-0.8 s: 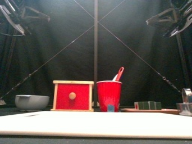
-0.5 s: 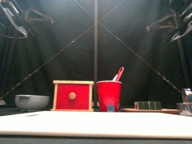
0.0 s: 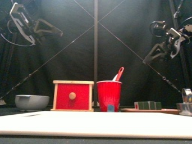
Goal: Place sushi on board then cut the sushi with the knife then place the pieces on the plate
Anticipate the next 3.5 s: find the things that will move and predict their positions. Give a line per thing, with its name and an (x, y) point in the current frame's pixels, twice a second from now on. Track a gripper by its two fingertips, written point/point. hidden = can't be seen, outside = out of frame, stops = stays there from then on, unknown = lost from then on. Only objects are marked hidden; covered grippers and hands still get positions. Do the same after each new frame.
green toy sushi roll: (148, 106) (148, 106) (148, 106) (148, 106) (148, 106) (148, 100) (150, 84) (151, 78)
robot's right gripper: (145, 62)/(145, 62) (145, 71)/(145, 75) (145, 91)/(143, 89) (148, 100)/(144, 98) (148, 105)/(144, 104) (147, 97)/(146, 98) (147, 76)/(150, 81) (144, 69)/(151, 78)

